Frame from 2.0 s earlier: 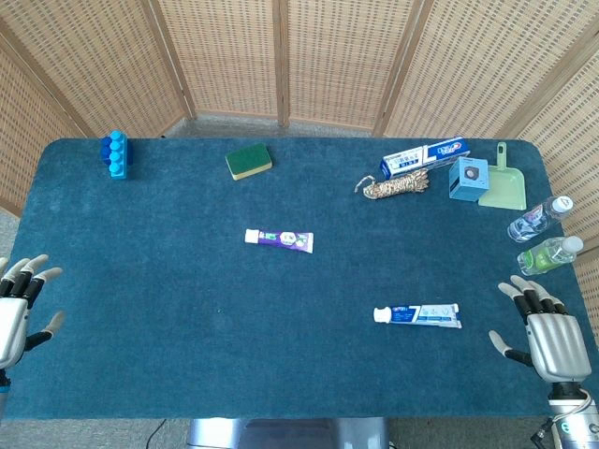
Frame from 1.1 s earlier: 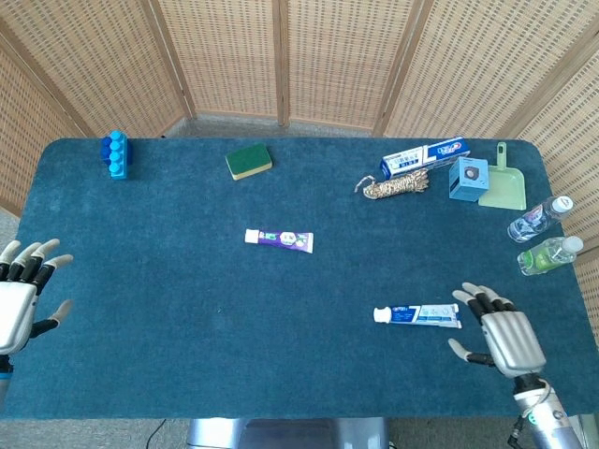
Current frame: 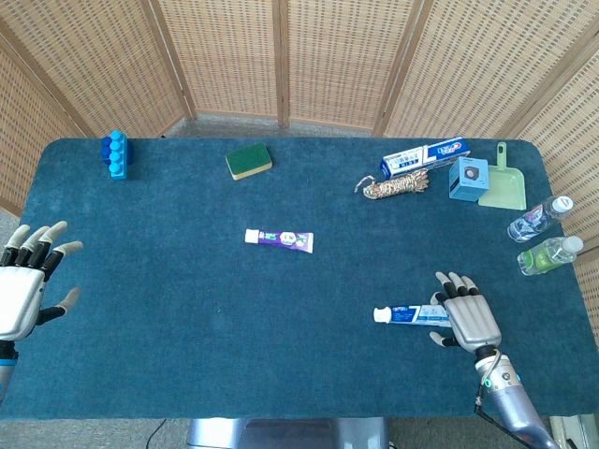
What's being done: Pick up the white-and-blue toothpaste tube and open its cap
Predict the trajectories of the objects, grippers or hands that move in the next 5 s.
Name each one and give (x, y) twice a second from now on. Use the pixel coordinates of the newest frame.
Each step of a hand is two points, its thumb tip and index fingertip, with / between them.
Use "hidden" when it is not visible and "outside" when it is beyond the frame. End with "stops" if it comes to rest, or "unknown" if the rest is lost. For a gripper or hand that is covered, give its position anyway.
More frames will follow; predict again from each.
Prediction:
white-and-blue toothpaste tube: (417, 315) (417, 315) (417, 315) (414, 317) (407, 317) (403, 317) (402, 319) (399, 320) (384, 322) (367, 327) (355, 330)
left robot hand: (78, 290)/(81, 244) (78, 289)/(80, 244) (76, 290)/(78, 245) (72, 292)/(74, 246) (69, 294)/(70, 247) (69, 295)/(69, 247) (79, 295)/(81, 249) (92, 294)/(96, 250) (134, 305)/(145, 261) (194, 314)/(212, 270) (229, 321)/(251, 276)
right robot hand: (431, 333)/(433, 299) (433, 330)/(432, 299) (433, 330)/(433, 301) (430, 329)/(431, 304) (425, 327)/(425, 304) (419, 327)/(423, 311) (415, 332)/(422, 315) (411, 334)/(420, 316) (397, 338)/(405, 319) (381, 343)/(389, 323) (369, 346)/(376, 325)

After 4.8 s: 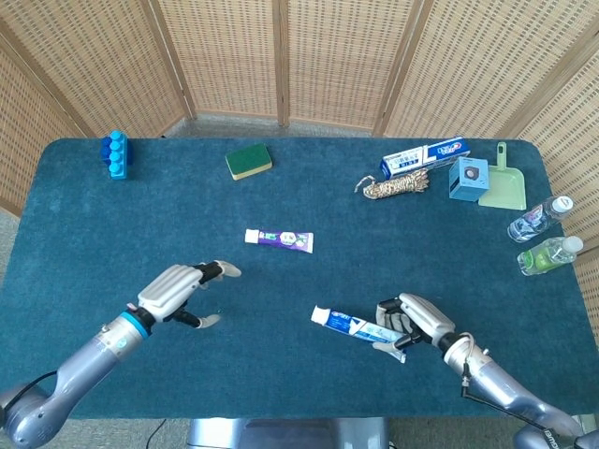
white-and-blue toothpaste tube: (359, 329) (348, 332) (338, 333) (330, 330) (327, 329) (328, 329) (330, 327) (331, 327) (332, 326) stops
left robot hand: (219, 317)/(240, 273) (245, 326)/(269, 281) (266, 330)/(290, 287) (276, 322)/(293, 288) (286, 325)/(302, 296) (289, 327)/(304, 300) (289, 324)/(304, 300) (291, 321)/(305, 301) (291, 320)/(305, 300) (290, 319)/(303, 300) (290, 315)/(303, 299)
right robot hand: (373, 345)/(381, 325) (363, 348)/(370, 327) (354, 349)/(359, 328) (346, 346)/(353, 326) (342, 347)/(349, 326) (343, 346)/(350, 325) (345, 346)/(352, 324) (346, 346)/(353, 324) (348, 344)/(355, 323) stops

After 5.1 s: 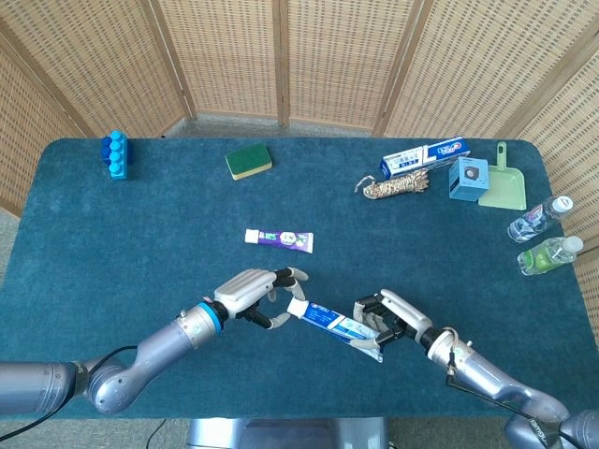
white-and-blue toothpaste tube: (336, 325) (338, 325) (339, 324) (340, 322) (342, 316) (343, 311) (346, 311) (346, 300) (344, 297) (362, 279) (384, 270)
left robot hand: (289, 314)/(303, 299) (290, 313)/(305, 299) (289, 311)/(303, 297) (288, 309)/(296, 301) (287, 310)/(293, 302) (286, 310)/(294, 299) (266, 295)/(280, 279) (202, 269)/(213, 250) (148, 279)/(158, 258) (127, 282)/(137, 259) (99, 293)/(108, 267)
right robot hand: (351, 342)/(358, 322) (353, 343)/(360, 323) (355, 341)/(362, 322) (355, 338)/(363, 318) (355, 331)/(364, 312) (356, 325)/(366, 307) (357, 325)/(368, 308) (357, 312)/(367, 297) (354, 308)/(362, 294) (377, 279)/(374, 266) (403, 267)/(397, 251)

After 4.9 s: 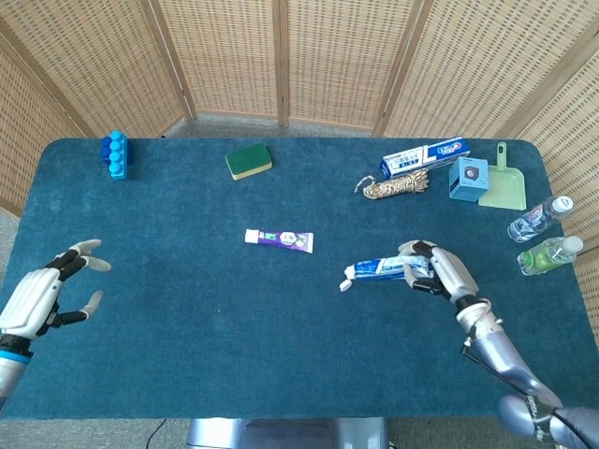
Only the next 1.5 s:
white-and-blue toothpaste tube: (387, 268) (371, 276) (362, 282) (360, 284)
left robot hand: (100, 293)/(109, 268) (96, 291)/(104, 264) (93, 289)/(100, 256) (84, 297)/(89, 260)
right robot hand: (406, 266)/(401, 250) (388, 273)/(383, 256) (380, 274)/(385, 244) (411, 275)/(420, 236)

